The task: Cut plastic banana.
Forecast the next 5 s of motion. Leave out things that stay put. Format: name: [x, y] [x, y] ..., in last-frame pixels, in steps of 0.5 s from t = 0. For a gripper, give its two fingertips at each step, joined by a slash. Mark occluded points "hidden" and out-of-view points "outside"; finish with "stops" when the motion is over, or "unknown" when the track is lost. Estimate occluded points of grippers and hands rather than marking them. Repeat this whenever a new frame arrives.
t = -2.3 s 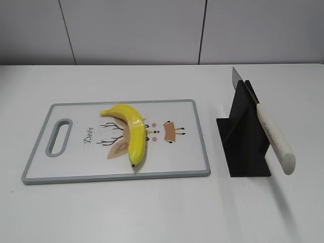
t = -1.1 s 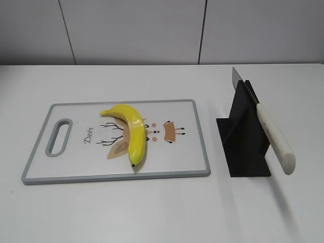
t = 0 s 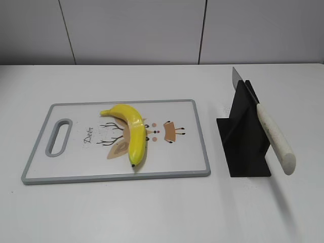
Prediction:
white-handled knife: [264, 120] [264, 120] [264, 121] [265, 121] [265, 122] [268, 119] [274, 91] [264, 40] [234, 21] [192, 40] [169, 55]
robot's left gripper: outside outside outside outside outside outside outside outside outside outside [47, 18]/[54, 47]
robot's right gripper: outside outside [311, 129]/outside [267, 147]/[295, 143] [262, 160]/[282, 159] [268, 163]/[279, 163] [285, 139]/[296, 139] [277, 63]/[287, 61] [257, 56]/[263, 51] [223, 57]/[226, 52] [214, 70]/[215, 64]

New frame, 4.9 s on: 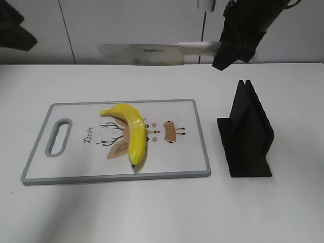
white-handled knife: [173, 53] [156, 61] [153, 64] [152, 73] [151, 83] [151, 92] [161, 79] [170, 66] [192, 53] [228, 39] [262, 40]
robot's left gripper: [29, 20]/[38, 48] [110, 42]/[110, 67] [114, 68]/[114, 69] [123, 102]/[123, 102] [125, 134]/[126, 135] [114, 102]/[114, 103] [101, 66]/[102, 67] [90, 50]/[94, 77] [26, 34]/[50, 56] outside/[17, 49] outside
robot's right gripper: [215, 67]/[216, 61] [203, 73]/[202, 66] [201, 71]/[200, 65] [202, 105]/[201, 99] [201, 132]/[202, 126] [200, 101]/[201, 94] [202, 68]/[203, 60] [214, 69]/[214, 63] [217, 59]/[222, 55] [226, 55]/[233, 53] [281, 52]/[292, 51]

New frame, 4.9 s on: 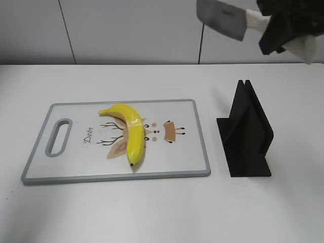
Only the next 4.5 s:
white-handled knife: [256, 28] [283, 80] [281, 86] [274, 100] [267, 115] [263, 119] stops
robot's right gripper: [266, 49]/[276, 48] [291, 103]/[302, 103] [286, 108]/[297, 109] [276, 123]/[287, 124] [267, 141]/[280, 142] [273, 157]/[312, 158] outside outside outside outside

